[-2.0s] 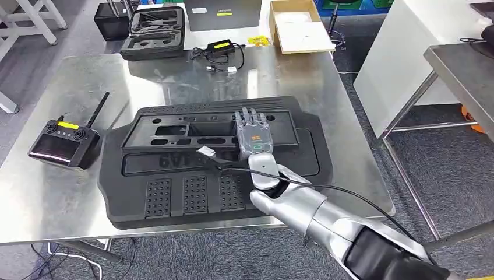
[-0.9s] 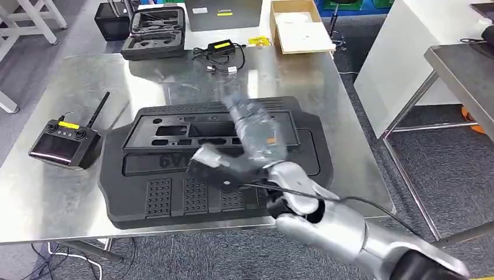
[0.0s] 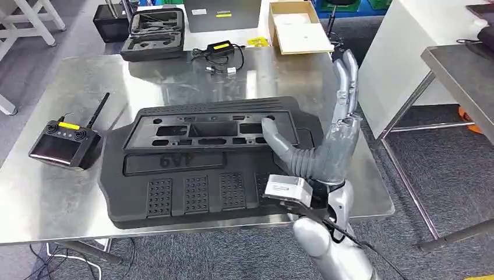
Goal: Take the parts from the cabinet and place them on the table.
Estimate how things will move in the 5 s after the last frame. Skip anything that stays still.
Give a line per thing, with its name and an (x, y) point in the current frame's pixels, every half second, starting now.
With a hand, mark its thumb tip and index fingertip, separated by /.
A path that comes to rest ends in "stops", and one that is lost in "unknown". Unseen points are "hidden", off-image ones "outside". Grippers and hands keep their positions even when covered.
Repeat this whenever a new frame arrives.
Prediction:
black license plate holder: (212, 130) (217, 131) (195, 132) (211, 122) (202, 114) (212, 104) (201, 95) (212, 84) (216, 74) (217, 65) (208, 58)
robot hand: (266, 120)/(338, 60) (279, 136)/(351, 85) (266, 145)/(330, 94) (281, 154)/(347, 108) (277, 158)/(340, 115) (283, 162)/(345, 122) (275, 164)/(334, 123) (282, 165)/(342, 126) (292, 168)/(351, 129) (302, 170)/(358, 133) (317, 173)/(353, 132)

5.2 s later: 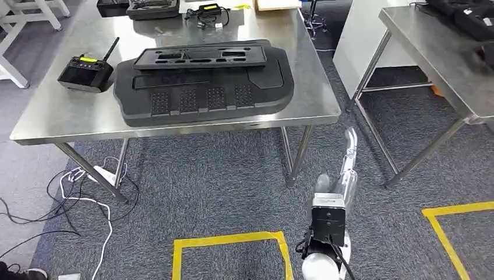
black license plate holder: (201, 56) (219, 48) (210, 44) hidden hidden hidden hidden hidden hidden hidden hidden
robot hand: (323, 175)/(348, 131) (342, 180)/(363, 135) (336, 178)/(358, 132) (336, 178)/(359, 132) (341, 180)/(365, 135) (346, 182)/(370, 137) (349, 183)/(374, 139) (352, 183)/(376, 139) (327, 173)/(367, 135) (313, 168)/(374, 136) (303, 166)/(367, 134)

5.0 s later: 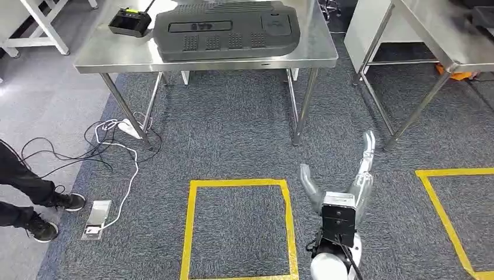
human hand on the right: outside (6, 103)/(15, 100) (18, 103)/(26, 101) (37, 89)/(44, 88) (52, 86)/(59, 84) (80, 74)/(87, 73) (102, 65)/(108, 65) (122, 59)/(128, 59) (152, 51)/(158, 52) (174, 47)/(179, 47) (193, 44)/(199, 44)

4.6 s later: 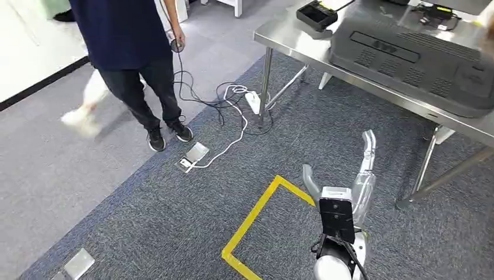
robot hand: (306, 166)/(366, 133) (306, 168)/(367, 135) (307, 169)/(368, 136) (308, 170)/(369, 137) (311, 171)/(372, 138) (308, 182)/(359, 154) outside outside outside outside outside
human hand on the left: outside outside outside outside outside (184, 36)/(180, 33) (201, 36)/(197, 34) (229, 38)/(225, 35) (255, 40)/(252, 36) (278, 45)/(274, 40) (301, 49)/(298, 44)
human hand on the right: (178, 46)/(184, 46) (197, 43)/(202, 43) (221, 42)/(226, 42) (246, 41)/(250, 41) (275, 43)/(279, 44) (302, 46)/(307, 47) (323, 50)/(328, 51) (345, 56)/(349, 57) (367, 62)/(371, 63) (390, 69)/(396, 71) (417, 80)/(422, 83)

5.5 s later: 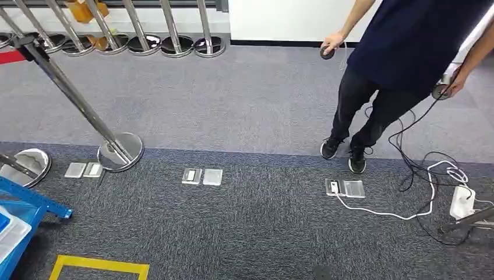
black license plate holder: hidden hidden hidden hidden hidden hidden (3, 92) (8, 91) (22, 88) (47, 78) (65, 74)
human hand on the left: (324, 53)/(321, 49) (348, 60)/(345, 54) (374, 67)/(371, 61) (397, 77)/(394, 71) (426, 88)/(424, 81) (462, 108)/(459, 101) (490, 125)/(488, 117) outside outside outside outside
human hand on the right: (445, 93)/(449, 96) (469, 109)/(474, 112) outside outside outside outside outside outside outside outside outside

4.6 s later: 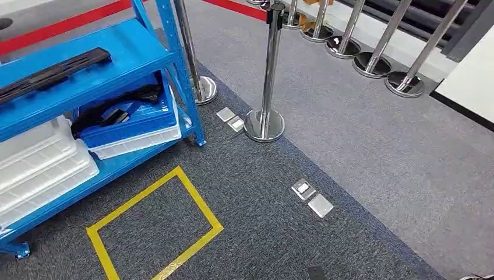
black license plate holder: (52, 76) (68, 73) (99, 63) (123, 57) (149, 50) (168, 48) (200, 45) (211, 45) (216, 46) stops

